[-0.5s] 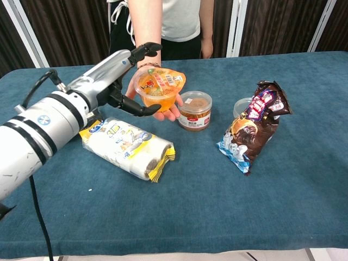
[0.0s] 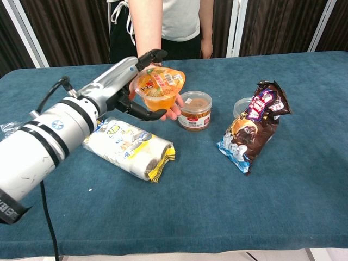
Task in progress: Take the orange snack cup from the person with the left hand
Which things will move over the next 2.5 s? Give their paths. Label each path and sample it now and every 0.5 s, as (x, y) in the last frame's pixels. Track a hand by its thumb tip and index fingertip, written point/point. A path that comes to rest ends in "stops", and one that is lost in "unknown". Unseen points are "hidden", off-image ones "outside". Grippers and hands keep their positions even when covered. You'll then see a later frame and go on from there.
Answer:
orange jelly snack cup: (159, 88) (162, 95) (163, 77) (99, 84) (45, 151) (38, 167)
left robot hand: (166, 111)/(167, 53) (171, 111)/(169, 74) (173, 94)/(172, 69) (108, 103)/(109, 75) (52, 168)/(52, 137) (39, 189)/(27, 130)
human hand with bracelet on the left: (129, 101)/(163, 120) (134, 101)/(164, 125) (122, 105)/(165, 116) (115, 98)/(153, 116) (103, 84)/(137, 103) (103, 77)/(136, 96)

